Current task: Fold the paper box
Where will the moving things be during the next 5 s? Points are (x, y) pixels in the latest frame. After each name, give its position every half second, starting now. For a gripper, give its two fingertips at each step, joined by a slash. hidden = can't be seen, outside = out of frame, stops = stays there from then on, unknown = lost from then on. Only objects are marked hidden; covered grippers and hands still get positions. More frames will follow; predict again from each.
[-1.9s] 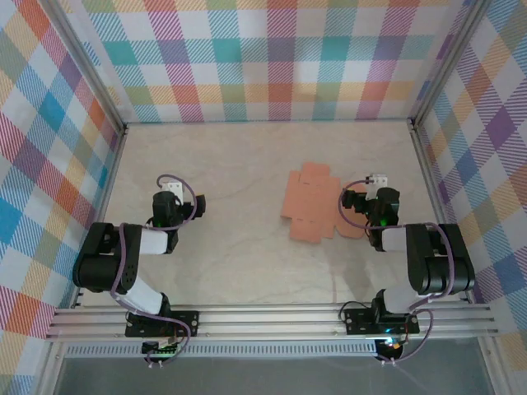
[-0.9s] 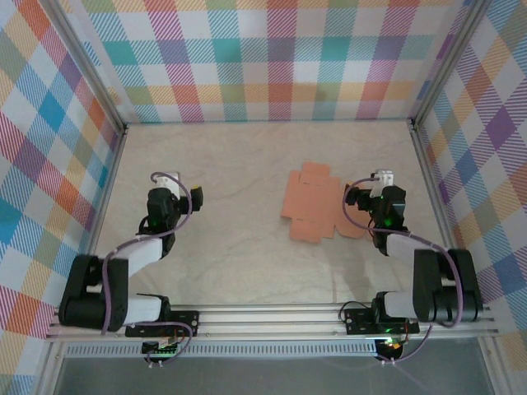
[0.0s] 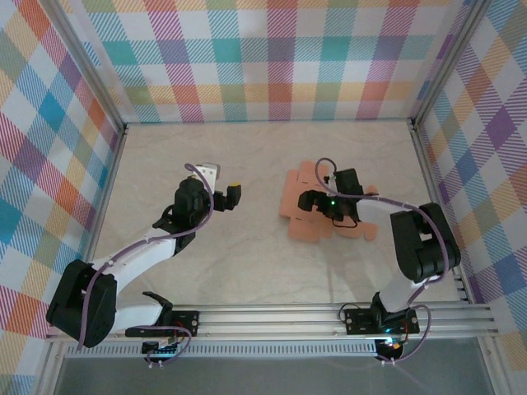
salmon paper box blank: (325, 205) (296, 203) (296, 205) (297, 209) (297, 210) (296, 208) (296, 207) (296, 207) (306, 203) (342, 213) (347, 215)
robot's left gripper: (207, 177)/(236, 184) (203, 179)/(232, 180) (239, 188)/(265, 185) (260, 205)/(285, 200) (263, 195)/(287, 188) (276, 177)/(300, 172) (256, 178)/(281, 171) (217, 210)/(244, 202) (224, 212)/(251, 206) (290, 209)/(312, 209) (325, 243)/(341, 248)
robot's right gripper: (300, 204)/(322, 211) (270, 206)/(291, 210) (304, 188)/(326, 195) (317, 202)/(338, 211) (313, 224)/(334, 232) (290, 241)/(312, 244) (308, 195)/(331, 201) (265, 169)/(286, 172) (276, 165)/(297, 171) (328, 168)/(347, 182) (357, 158)/(374, 175)

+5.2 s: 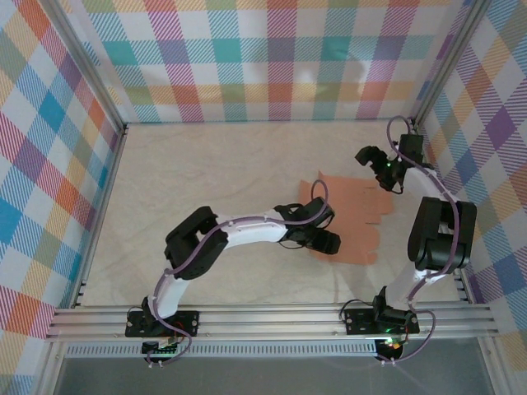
salmon paper box blank: (346, 216) (346, 216) (348, 216) (344, 216) (314, 210) (302, 204) (303, 195) (302, 193) (301, 198) (303, 201) (306, 202)
robot's left gripper: (316, 241)/(334, 246) (308, 228)/(320, 229) (312, 230)/(317, 231) (316, 224)/(316, 224) (277, 204)/(277, 204) (268, 195)/(268, 195) (266, 190)/(266, 190) (264, 191)/(264, 191) (262, 193)/(262, 193) (261, 189)/(263, 193) (241, 164)/(264, 176)
robot's right gripper: (359, 159)/(376, 176) (355, 165)/(371, 183) (354, 167)/(370, 185) (354, 166)/(371, 183) (346, 170)/(366, 174) (337, 174)/(351, 182) (337, 175)/(350, 182) (336, 174)/(347, 174) (336, 174)/(337, 174) (336, 177)/(336, 177) (337, 183)/(337, 183)

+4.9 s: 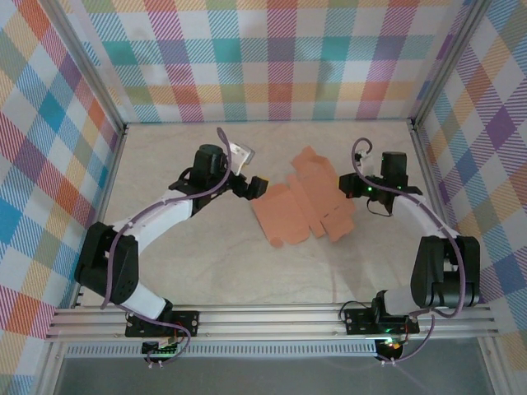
salmon paper box blank: (306, 200) (306, 208) (283, 218) (275, 221) (272, 217) (266, 218) (267, 219) stops
robot's left gripper: (245, 165)/(266, 180) (239, 180)/(264, 186) (242, 186)/(266, 186) (252, 215)/(265, 211) (251, 223)/(261, 220) (249, 223)/(259, 220) (248, 224)/(258, 221) (249, 224)/(259, 222) (247, 221)/(261, 218) (246, 191)/(271, 185) (280, 177)/(296, 172)
robot's right gripper: (337, 181)/(337, 180) (345, 196)/(346, 196) (323, 208)/(323, 208) (311, 211)/(312, 211) (306, 210)/(306, 210) (300, 202)/(315, 201) (302, 210)/(310, 210) (301, 211)/(302, 211) (308, 208)/(308, 208) stops

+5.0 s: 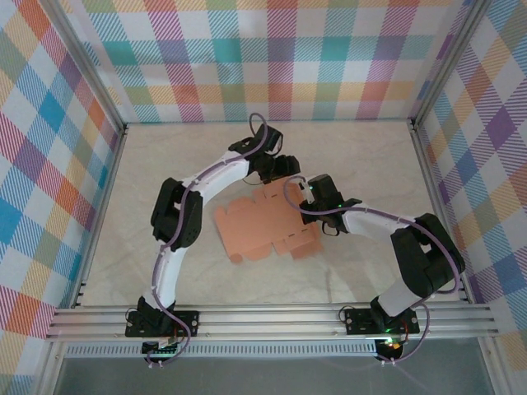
robot's left gripper: (280, 178)/(297, 172) (294, 191)/(305, 187) (300, 190)/(302, 189) (301, 190)/(303, 189) (282, 194)/(301, 186) (242, 176)/(264, 178) (246, 191)/(259, 199) (251, 197)/(257, 201) (256, 201)/(257, 202) (259, 206)/(260, 207) (264, 207)/(265, 209)

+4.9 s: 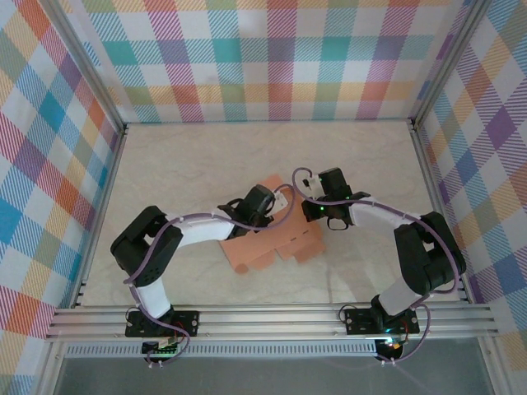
robot's left gripper: (264, 207)/(265, 209) (267, 207)/(268, 210) (269, 203)/(271, 207) (254, 190)/(264, 197) (244, 179)/(249, 180) (258, 202)/(262, 204) (261, 211)/(265, 212) (255, 201)/(267, 205) (250, 182)/(265, 189) (263, 187)/(270, 194) (273, 197)/(273, 198)
robot's right gripper: (304, 208)/(304, 208) (304, 206)/(304, 206) (302, 206)/(302, 205) (302, 206)/(302, 206) (301, 205)/(302, 205) (301, 205)/(301, 205) (301, 206)/(302, 206) (302, 204)/(302, 204) (298, 202)/(299, 202) (294, 205)/(294, 205) (293, 210)/(293, 210)

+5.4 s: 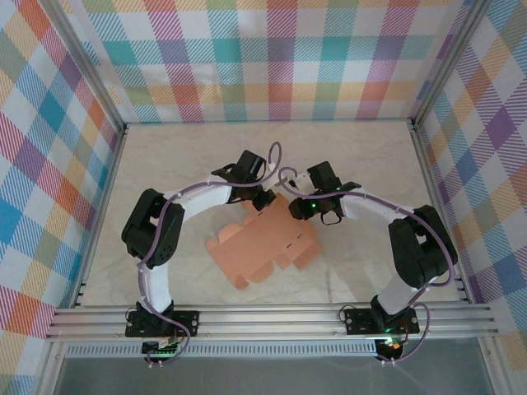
salmon paper box blank: (263, 235) (263, 237) (262, 238) (263, 241) (264, 244) (263, 241) (262, 238) (261, 236) (263, 233) (265, 226) (265, 220)
robot's left gripper: (273, 198)/(273, 198) (271, 202)/(271, 202) (267, 201)/(267, 201) (266, 203)/(266, 203) (265, 203)/(265, 203) (264, 202)/(264, 202) (261, 194)/(268, 201) (207, 167)/(232, 169) (190, 176)/(214, 170) (190, 184)/(212, 175) (212, 181)/(224, 176)
robot's right gripper: (291, 211)/(297, 207) (294, 212)/(298, 209) (287, 213)/(291, 210) (289, 213)/(290, 212) (289, 215)/(291, 214) (289, 216)/(290, 215) (290, 215)/(290, 215) (287, 209)/(288, 209) (280, 202)/(280, 202) (276, 193)/(276, 193) (274, 193)/(274, 193)

